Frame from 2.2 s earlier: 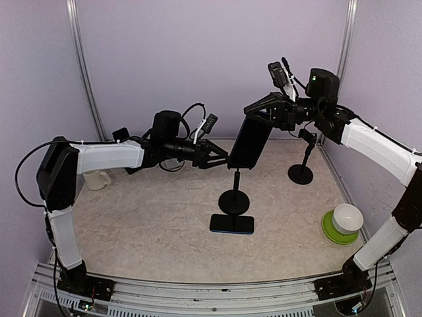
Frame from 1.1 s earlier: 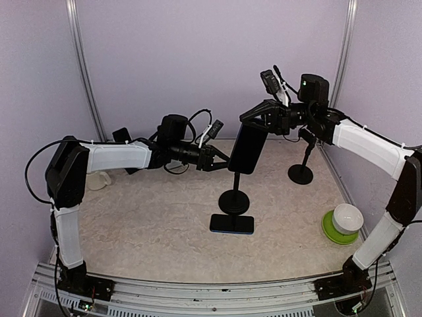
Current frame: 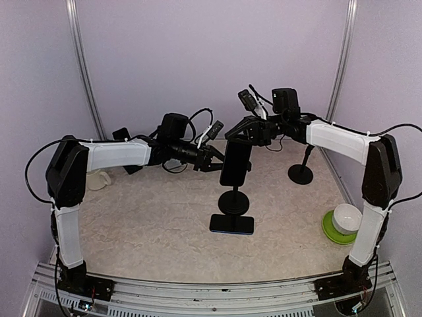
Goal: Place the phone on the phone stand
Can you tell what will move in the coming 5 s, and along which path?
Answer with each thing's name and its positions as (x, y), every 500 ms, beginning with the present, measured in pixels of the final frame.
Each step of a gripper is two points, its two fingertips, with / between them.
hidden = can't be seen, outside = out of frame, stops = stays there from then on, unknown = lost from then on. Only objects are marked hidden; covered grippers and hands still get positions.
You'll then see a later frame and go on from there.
black phone: (235, 162) (235, 170) (234, 174) (233, 176) (233, 177) (233, 177) (233, 177) (235, 176) stops
robot's left gripper: (231, 164)/(231, 166) (230, 165)/(230, 167) (230, 165)/(229, 167) (228, 165)/(228, 166) (228, 165)/(228, 167) (227, 165)/(228, 167) (226, 165)/(226, 167) (221, 164)/(221, 166) stops
robot's right gripper: (228, 138)/(227, 138) (226, 147)/(225, 147) (225, 153)/(224, 152) (225, 155)/(224, 154) (225, 156)/(225, 156) (226, 157)/(225, 156) (226, 157)/(225, 156) (228, 157)/(227, 156) (228, 155)/(227, 154) stops

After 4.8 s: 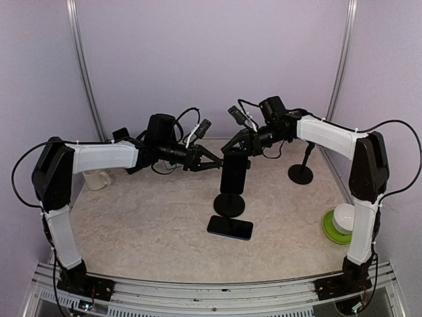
robot's left gripper: (219, 162)/(219, 164) (219, 161)/(220, 163) (220, 161)/(221, 162) (220, 161)/(220, 162) (221, 161)/(221, 162) (219, 159)/(219, 160) (215, 156)/(215, 158) (213, 159)/(213, 163) (208, 155)/(210, 161) (200, 152)/(206, 158) (195, 157)/(204, 163)
robot's right gripper: (226, 152)/(226, 152) (226, 152)/(226, 152) (226, 152)/(226, 152) (226, 152)/(225, 152) (226, 152)/(225, 152) (226, 153)/(225, 152) (226, 153)/(226, 152) (226, 155)/(226, 153) (225, 156)/(224, 153) (224, 149)/(227, 144) (231, 149)/(237, 144)

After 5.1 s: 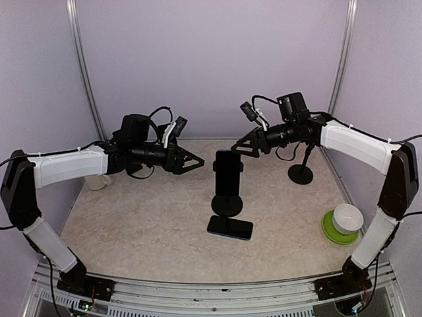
black phone: (228, 173) (228, 173) (228, 173) (228, 173) (227, 173) (226, 173) (225, 169) (225, 162) (231, 151) (242, 135) (247, 127)
black round-base clamp phone stand: (228, 190) (228, 190) (228, 190) (228, 190) (227, 190) (227, 190) (227, 186) (229, 180) (235, 168) (245, 151) (248, 143)
robot's left gripper: (193, 157)/(203, 163) (181, 156)/(194, 161) (168, 161)/(182, 165) (158, 159)/(174, 161) (156, 160)/(171, 161) (154, 159)/(169, 160) (153, 160)/(168, 161) (151, 160)/(166, 162) (151, 162)/(166, 163) stops
robot's right gripper: (232, 150)/(238, 145) (238, 167)/(244, 163) (238, 166)/(242, 163) (236, 167)/(240, 163) (237, 168)/(241, 165) (238, 168)/(240, 166) (235, 162)/(237, 160) (235, 153)/(237, 152) (242, 142)/(245, 142) (253, 127)/(257, 127) (264, 117)/(267, 118)

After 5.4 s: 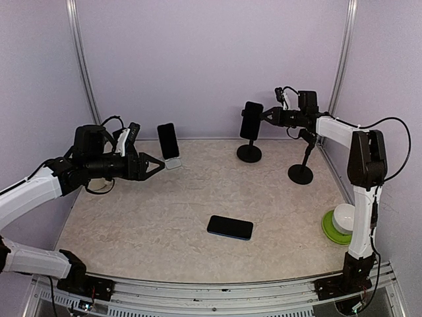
black round-base phone stand: (303, 159) (303, 159) (303, 159) (303, 159) (303, 159) (303, 159) (303, 159) (303, 159) (303, 159) (303, 159) (292, 164)
robot's right gripper: (262, 115)/(264, 116) (261, 118)/(263, 119) (260, 119)/(263, 120) (259, 119)/(263, 120) (259, 113)/(266, 114) (274, 112)/(285, 112) (299, 125)/(313, 126) (308, 134)/(321, 136) (306, 141)/(315, 143) (310, 140)/(315, 141) (299, 145)/(303, 145)

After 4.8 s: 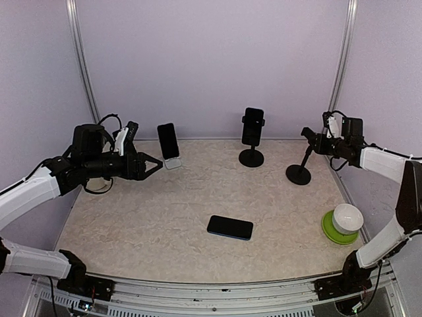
black round-base phone stand: (303, 158) (277, 171) (249, 177) stops
robot's left gripper: (145, 162)/(161, 164) (146, 163)/(163, 165) (150, 167)/(167, 170) (143, 166)/(162, 167) (114, 154)/(135, 149) (112, 157)/(133, 150) (113, 161)/(134, 153) stops
robot's right gripper: (309, 141)/(314, 141) (287, 151)/(291, 150) (252, 161)/(256, 158) (248, 160)/(256, 152) (258, 155)/(276, 141) (252, 187)/(268, 168) (236, 223)/(248, 201) (238, 235)/(249, 214) (241, 242)/(250, 221) (241, 242)/(250, 220) (239, 238)/(246, 222)

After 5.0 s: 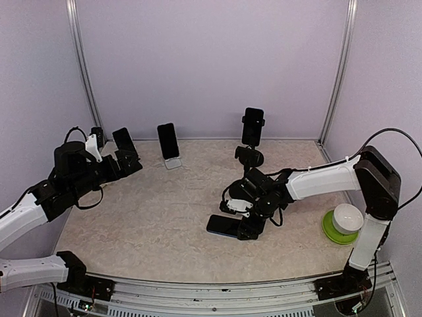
blue-edged phone: (229, 227) (226, 228) (224, 229) (222, 231) (222, 238) (221, 238) (221, 237) (220, 237) (218, 231) (215, 221) (210, 215)
robot's left gripper: (115, 161)/(136, 155) (118, 163)/(139, 157) (136, 173)/(155, 169) (152, 184)/(168, 181) (153, 184)/(169, 182) (153, 184)/(169, 181) (153, 184)/(169, 181) (153, 184)/(169, 181) (153, 184)/(169, 181) (159, 188)/(173, 186) (174, 201)/(185, 201)
robot's right gripper: (240, 238)/(246, 223) (237, 240)/(242, 223) (234, 238)/(238, 220) (232, 240)/(236, 222) (234, 248)/(237, 231) (233, 249)/(237, 230) (232, 250)/(236, 229) (232, 248)/(235, 230) (231, 245)/(232, 225) (227, 232)/(228, 210) (221, 227)/(221, 203)

